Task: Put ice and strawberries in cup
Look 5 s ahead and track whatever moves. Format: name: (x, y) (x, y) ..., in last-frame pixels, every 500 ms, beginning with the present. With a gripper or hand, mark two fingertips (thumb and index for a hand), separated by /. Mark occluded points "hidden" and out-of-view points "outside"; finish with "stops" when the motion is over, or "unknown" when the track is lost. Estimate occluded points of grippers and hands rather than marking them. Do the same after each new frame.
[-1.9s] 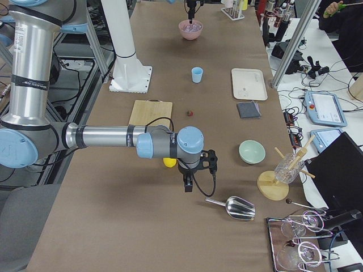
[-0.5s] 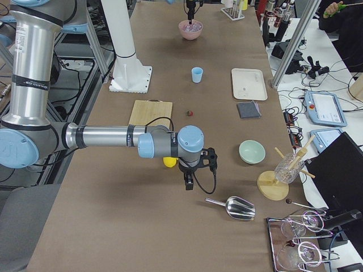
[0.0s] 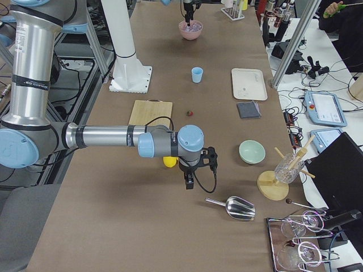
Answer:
clear ice cube: (187, 28) (187, 28) (187, 28) (187, 28) (187, 28) (187, 28) (187, 26) (189, 24) (191, 21) (193, 32) (195, 52)
robot's left gripper: (188, 22)/(185, 27) (187, 24)/(184, 29) (186, 26)/(184, 30) (185, 27)/(183, 30) (185, 27)/(183, 30) (184, 28)/(183, 30) (184, 28)/(183, 30) (186, 23)/(185, 24) (188, 20)/(188, 21) (190, 33)/(189, 35) (190, 51)/(191, 53)
robot's right gripper: (186, 166)/(188, 185) (186, 166)/(188, 185) (186, 166)/(188, 185) (186, 166)/(188, 185) (186, 166)/(188, 185) (186, 166)/(188, 185) (185, 166)/(187, 185) (185, 166)/(187, 185) (188, 164)/(191, 183) (189, 161)/(194, 180) (188, 161)/(192, 180)

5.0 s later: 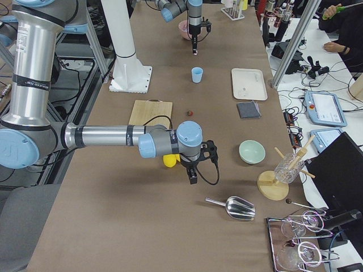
robot's left gripper: (191, 52)/(191, 54) (195, 65)/(195, 67) (192, 67)/(192, 71) (197, 52)/(196, 58) (202, 33)/(200, 40) (195, 21)/(195, 27) (189, 21)/(190, 26) (188, 26)/(189, 31) (186, 28)/(187, 32) stops

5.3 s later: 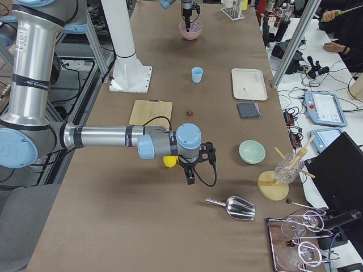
clear ice cube: (188, 30) (188, 29) (187, 29) (188, 32) (193, 44) (197, 56) (200, 66) (197, 69) hidden hidden hidden
hand on the left: (340, 11)/(334, 15) (340, 11)/(334, 16) (339, 11)/(334, 16) (339, 11)/(333, 16) (339, 11)/(333, 16) (339, 12)/(333, 16) (339, 12)/(333, 17) (339, 12)/(333, 17) (337, 18)/(332, 23) (334, 24)/(330, 30) (332, 29)/(328, 35)
robot's left gripper: (183, 30)/(184, 33) (183, 31)/(184, 34) (183, 31)/(183, 32) (184, 29)/(184, 30) (192, 37)/(192, 38) (194, 56)/(194, 57) (196, 67)/(196, 68) (193, 67)/(194, 72) (199, 48)/(199, 55) (200, 33)/(197, 40) (199, 19)/(198, 25)

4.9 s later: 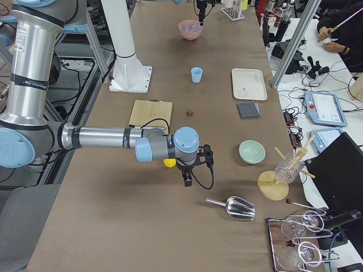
robot's left gripper: (200, 22)/(198, 28) (197, 15)/(200, 19) (195, 17)/(201, 20) (191, 21)/(198, 24) (186, 21)/(193, 23) (187, 22)/(193, 25) (187, 24)/(192, 27) (187, 25)/(191, 27) stops

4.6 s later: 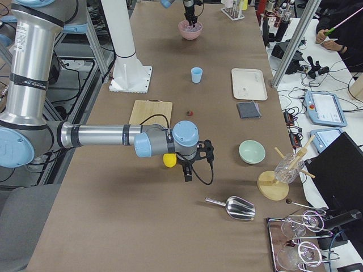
clear ice cube: (192, 27) (193, 25) (193, 23) (196, 36) (199, 51) (198, 61) (197, 70) hidden hidden hidden hidden
robot's left gripper: (187, 27)/(190, 29) (188, 27)/(189, 28) (189, 24)/(190, 24) (193, 33)/(195, 34) (195, 52)/(196, 53) (196, 65)/(197, 66) (193, 70)/(194, 72) (193, 65)/(195, 71) (198, 49)/(199, 56) (203, 33)/(202, 41) (205, 22)/(202, 30)
robot's right gripper: (185, 158)/(187, 177) (185, 158)/(187, 177) (184, 159)/(186, 177) (183, 159)/(186, 177) (183, 159)/(186, 178) (183, 159)/(186, 178) (183, 159)/(186, 177) (185, 158)/(187, 177) (194, 145)/(197, 163) (202, 115)/(204, 131) (198, 97)/(198, 109)

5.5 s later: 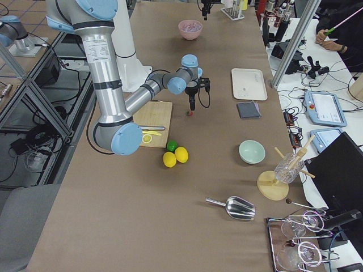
small red strawberry: (189, 113) (189, 113) (189, 113) (190, 112) (192, 106) (193, 93) (194, 73) (194, 69) (194, 66) hidden hidden
robot's right gripper: (192, 99)/(193, 110) (189, 105)/(190, 114) (188, 108)/(190, 117) (189, 110)/(191, 118) (191, 110)/(191, 114) (194, 92)/(194, 96) (195, 70)/(195, 73) (195, 65)/(195, 68) (195, 65)/(195, 68) (196, 66)/(196, 69) (196, 62)/(197, 70)

